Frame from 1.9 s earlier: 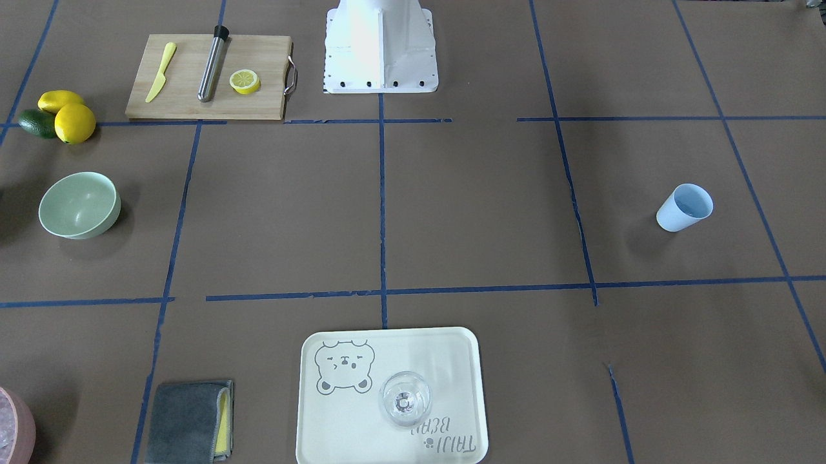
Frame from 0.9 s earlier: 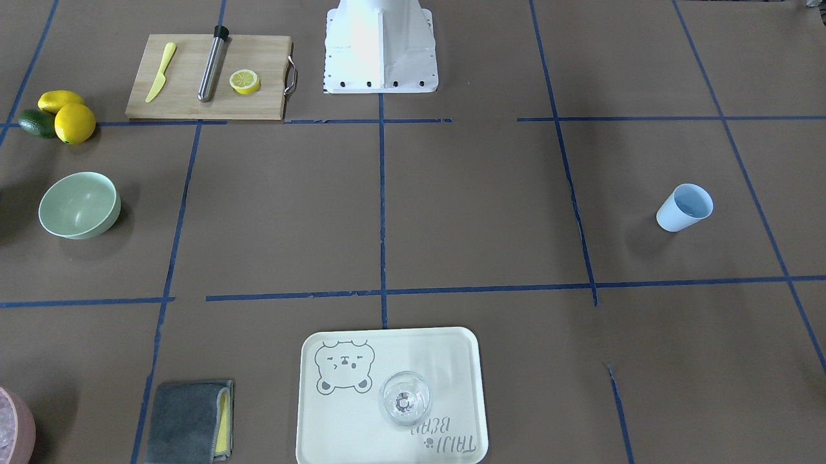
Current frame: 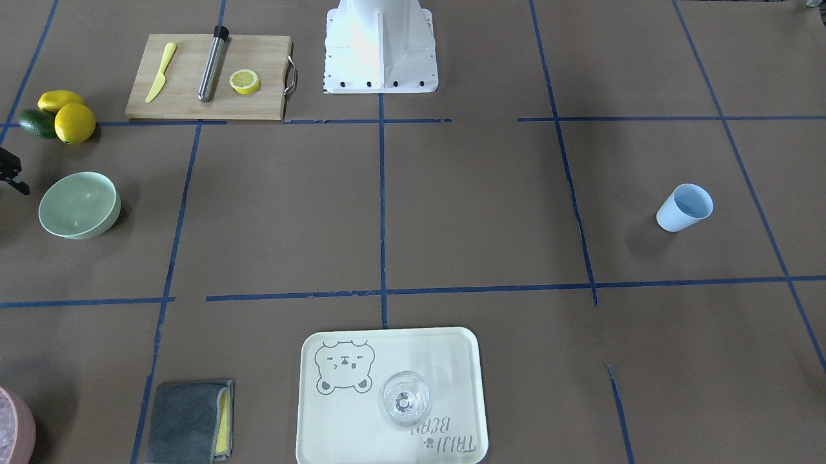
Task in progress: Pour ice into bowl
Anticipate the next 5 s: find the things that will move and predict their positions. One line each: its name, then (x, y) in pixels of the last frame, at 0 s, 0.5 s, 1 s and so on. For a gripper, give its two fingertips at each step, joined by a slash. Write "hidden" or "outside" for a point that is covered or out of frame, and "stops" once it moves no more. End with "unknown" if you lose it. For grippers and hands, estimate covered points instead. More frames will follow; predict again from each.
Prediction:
green bowl: (80, 205) (80, 205) (99, 206) (166, 208) (233, 211) (331, 209) (411, 205) (442, 205) (472, 205) (481, 205) (481, 205)
robot's right gripper: (27, 195)/outside (65, 207)/(18, 228) (66, 217)/(37, 230) (58, 227)/(55, 228) (141, 235)/(139, 237) (304, 223)/(302, 224) (413, 216)/(411, 216) (452, 212)/(449, 212) (459, 214)/(441, 217) (413, 249)/(363, 255) (241, 279)/(182, 298)

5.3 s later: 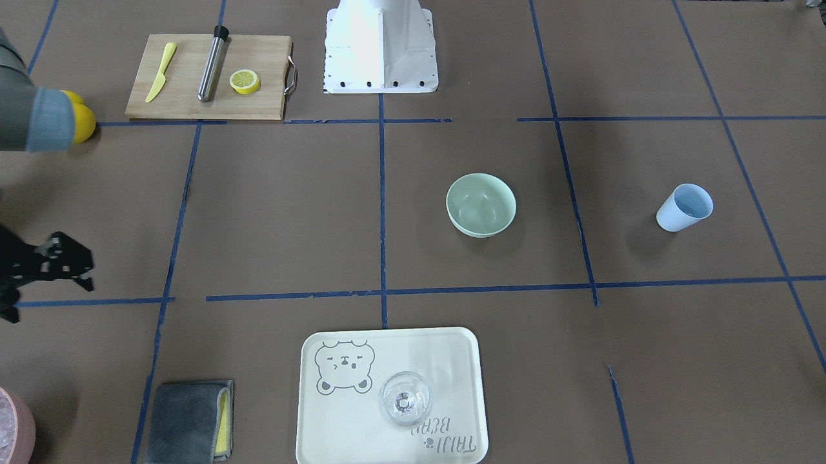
robot's left gripper: outside outside outside outside/(772, 152) (795, 163)/(742, 147) (745, 172)/(698, 161) (730, 176)/(685, 171) (718, 194)/(674, 190) (702, 208)/(658, 205) (706, 213)/(662, 212) (711, 218)/(667, 217)
robot's right gripper: (94, 288)/(27, 316) outside outside outside outside outside outside outside outside stops

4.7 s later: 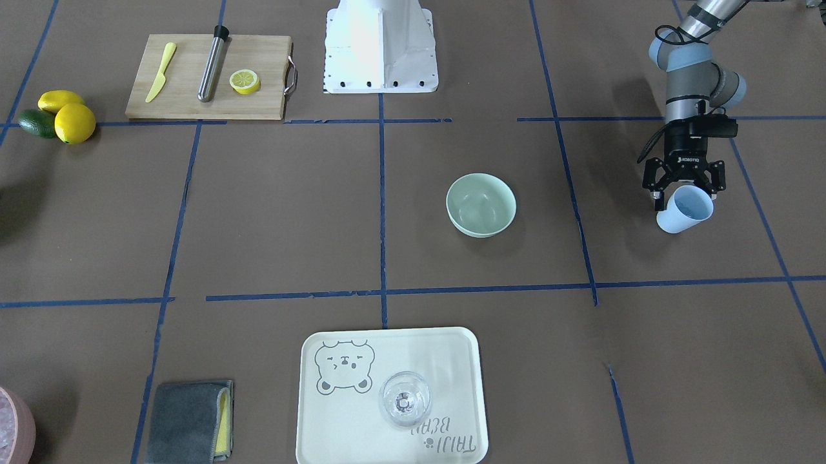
light blue cup: (685, 209) (686, 211) (687, 211) (670, 208) (653, 204) (632, 202) (590, 213) (554, 213) (530, 198) stops
robot's left gripper: (710, 215)/(667, 214) (707, 221)/(664, 220) (703, 226)/(666, 225) (695, 227)/(662, 225) (685, 222)/(648, 217) (652, 223)/(614, 218) (608, 242)/(572, 241) (561, 226)/(536, 227) (541, 213)/(525, 216) (534, 207)/(527, 211) (532, 208)/(532, 213)

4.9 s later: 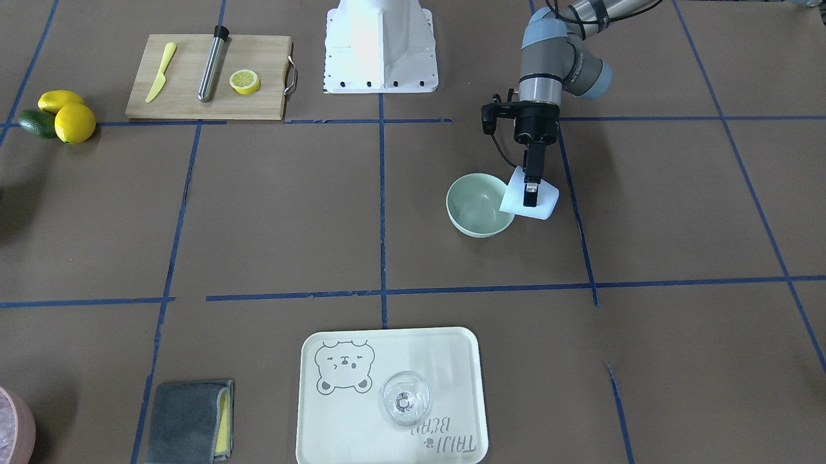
light blue cup: (529, 195) (530, 195) (530, 195) (530, 187) (530, 175) (528, 165) (523, 155) (557, 158) (609, 167) (660, 176) (699, 191)
robot's left gripper: (533, 208)/(531, 213) (528, 206)/(535, 212) (528, 207)/(539, 213) (528, 205)/(539, 211) (533, 185)/(531, 198) (541, 176)/(515, 183) (536, 175)/(499, 169) (545, 173)/(508, 165) (580, 185)/(545, 177) (668, 196)/(634, 192) (715, 208)/(683, 209)

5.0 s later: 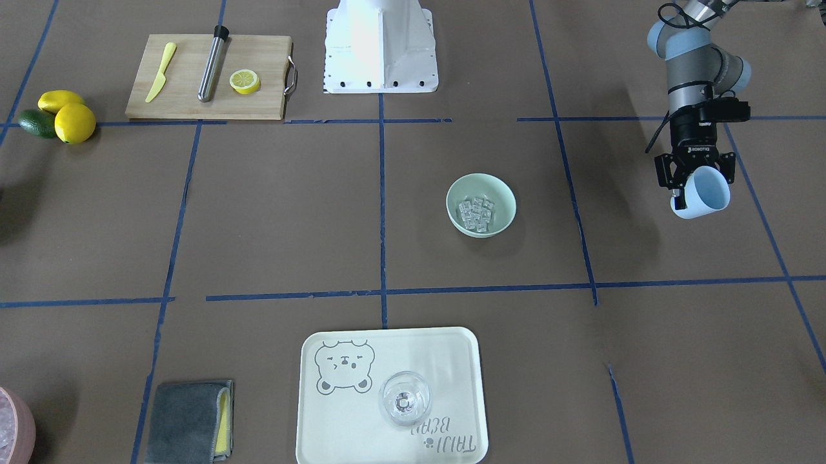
light blue cup: (701, 192) (695, 204) (690, 210) (684, 211) stops
robot's left gripper: (716, 208)/(684, 209) (713, 221)/(682, 223) (707, 225)/(677, 227) (713, 220)/(671, 223) (720, 212)/(675, 213) (745, 207)/(694, 204) outside/(764, 208) outside outside outside outside
robot's right gripper: outside outside outside outside outside outside outside outside outside outside (25, 181)/outside

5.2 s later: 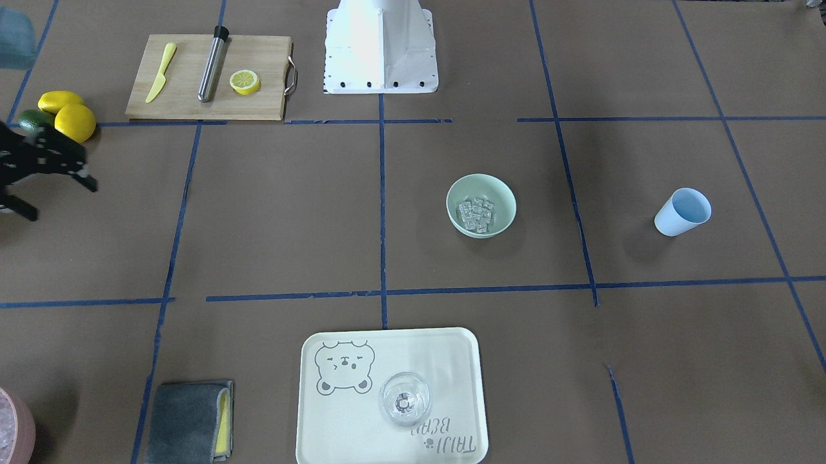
green bowl: (481, 205) (481, 205) (481, 205) (481, 205) (481, 205) (449, 209) (403, 214) (321, 218) (186, 220) (130, 218) (110, 216)
ice cubes: (476, 214) (476, 214) (476, 214) (476, 214) (476, 214) (447, 217) (406, 223) (329, 226) (199, 229) (144, 227) (123, 223)
robot's right gripper: (94, 189)/(39, 216) (309, 205)/(259, 220) (445, 213)/(397, 223) (473, 212)/(430, 218) (459, 220)/(442, 222) (456, 219)/(454, 219) (420, 226)/(417, 227) (274, 239)/(272, 240) (138, 246)/(136, 247) (80, 233)/(78, 234) (75, 236)/(61, 243)

